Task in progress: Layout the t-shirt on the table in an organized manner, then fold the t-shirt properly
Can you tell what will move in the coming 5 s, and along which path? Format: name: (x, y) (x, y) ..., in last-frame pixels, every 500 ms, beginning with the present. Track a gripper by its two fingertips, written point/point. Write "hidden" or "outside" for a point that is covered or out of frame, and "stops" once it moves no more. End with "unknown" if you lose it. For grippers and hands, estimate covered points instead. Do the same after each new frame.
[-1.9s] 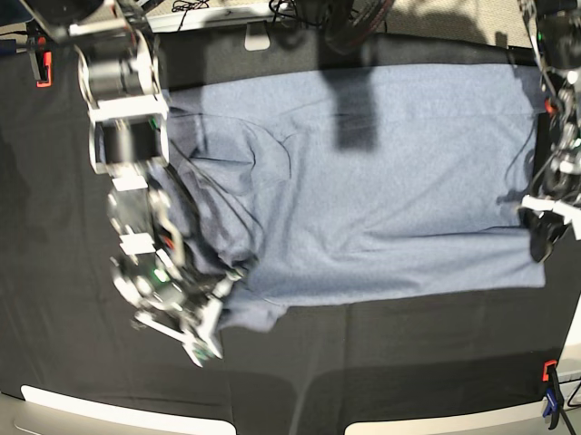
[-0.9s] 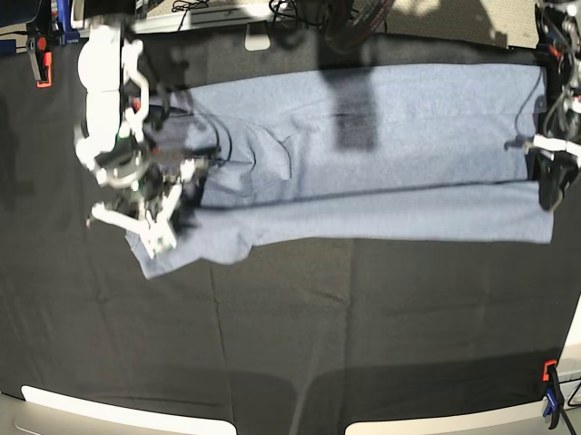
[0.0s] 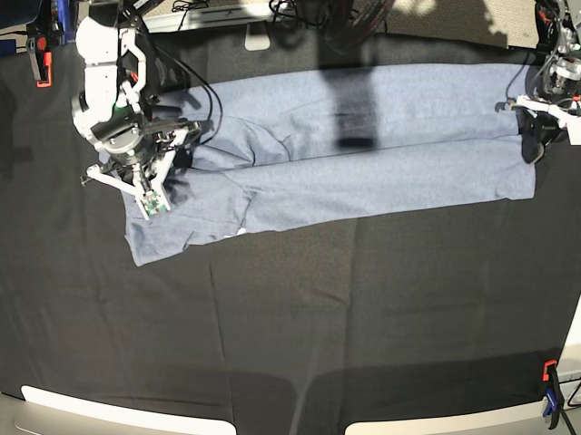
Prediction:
robot's left gripper: (530, 159)/(530, 159) (530, 158)/(530, 158) (551, 162)/(537, 161) (556, 162)/(544, 164) (548, 131)/(537, 133) (544, 123)/(536, 127) (547, 136)/(537, 138) (540, 129)/(529, 130) (524, 125)/(514, 128) (506, 128)/(499, 130) (533, 140)/(533, 140)
robot's right gripper: (159, 186)/(157, 187) (154, 181)/(153, 182) (173, 177)/(151, 186) (184, 203)/(162, 211) (189, 201)/(167, 209) (189, 200)/(167, 209) (190, 201)/(168, 209) (195, 201)/(173, 209) stops

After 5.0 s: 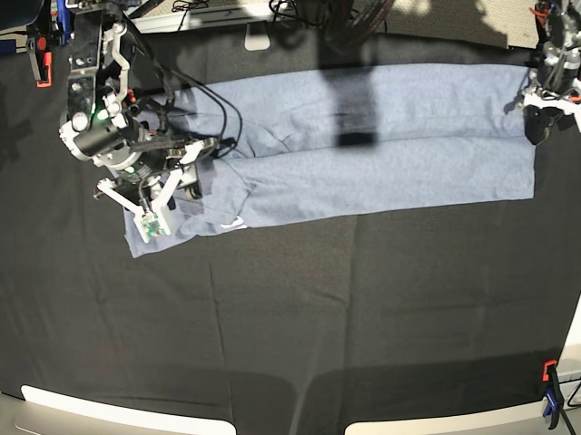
robot's left gripper: (533, 140)/(533, 140) (542, 141)/(528, 145) (520, 135)/(508, 138) (520, 144)/(511, 147) (510, 132)/(499, 135) (491, 133)/(490, 134) (527, 142)/(526, 142) (534, 135)/(526, 138) (509, 129)/(507, 129) (531, 143)/(530, 144) (475, 141)/(473, 142)
robot's right gripper: (194, 199)/(173, 207) (195, 200)/(173, 207) (194, 199)/(173, 207) (194, 199)/(173, 207) (194, 199)/(173, 207) (194, 199)/(173, 207) (195, 203)/(173, 211) (187, 216)/(165, 224) (187, 216)/(165, 224) (145, 231)/(123, 238) (84, 241)/(62, 243)

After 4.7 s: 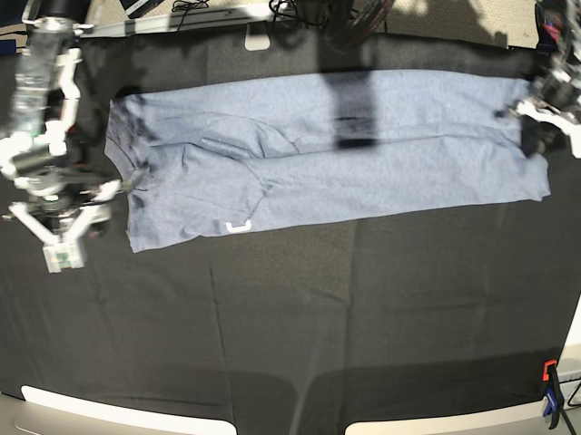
blue t-shirt: (323, 152) (294, 154) (264, 155) stops
robot's left gripper: (529, 152)/(527, 152) (401, 144)/(399, 144) (311, 164)/(309, 164) (260, 164)/(238, 155) (288, 218)/(264, 207) (380, 182)/(357, 175) (336, 179)/(314, 170) (318, 235)/(295, 224) (408, 227)/(388, 223) (434, 181)/(415, 176) (433, 174)/(414, 169)
robot's right gripper: (103, 235)/(80, 240) (89, 241)/(67, 244) (91, 233)/(69, 235) (91, 231)/(69, 233) (91, 230)/(70, 232) (92, 229)/(70, 232) (94, 228)/(72, 230) (94, 224)/(72, 227) (66, 190)/(49, 190) (132, 176)/(117, 178) (163, 178)/(151, 178)

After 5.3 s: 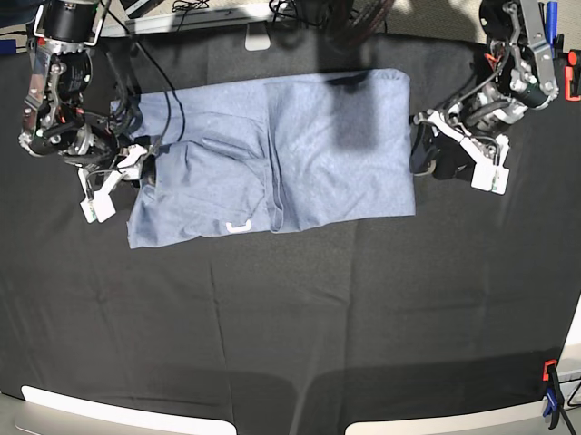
blue t-shirt: (265, 155) (265, 155) (264, 155) (263, 155) (268, 155) (263, 155) (267, 155) (269, 155) (278, 157) (311, 158) (344, 156)
robot's left gripper: (434, 173)/(415, 167) (434, 172)/(415, 167) (434, 172)/(415, 167) (434, 172)/(414, 167) (434, 172)/(414, 167) (434, 172)/(414, 166) (433, 172)/(415, 166) (433, 171)/(414, 166) (437, 166)/(417, 160) (435, 151)/(416, 145) (439, 129)/(421, 124)
robot's right gripper: (166, 175)/(150, 177) (152, 177)/(134, 179) (158, 189)/(146, 185) (158, 180)/(146, 176) (175, 174)/(167, 171) (141, 178)/(130, 174) (164, 180)/(155, 176) (182, 176)/(177, 174) (185, 196)/(184, 196) (313, 195)/(311, 196) (403, 189)/(386, 200)

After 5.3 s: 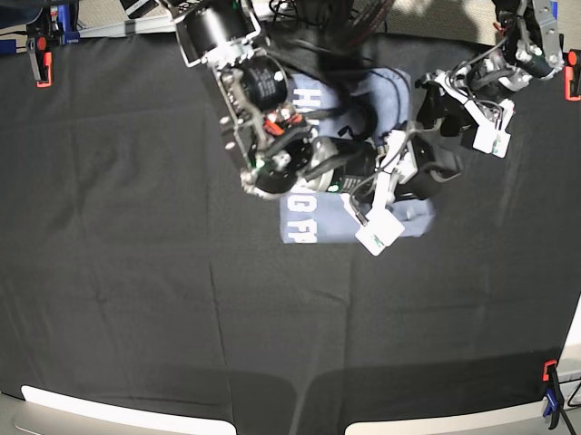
blue t-shirt: (350, 156) (351, 156) (351, 158) (350, 160) (350, 164) (352, 180) stops
robot's left gripper: (440, 129)/(422, 123) (493, 144)/(480, 143) (380, 100)/(380, 100) (374, 66)/(374, 66) (383, 115)/(383, 115) (410, 190)/(410, 190) (457, 173)/(457, 173) (489, 62)/(489, 62) outside outside outside
robot's right gripper: (466, 182)/(447, 197) (401, 241)/(379, 259) (339, 270)/(338, 270) (330, 241)/(330, 241) (307, 225)/(307, 225) (308, 160)/(307, 160) (224, 169)/(224, 169) (176, 46)/(176, 46) outside outside outside

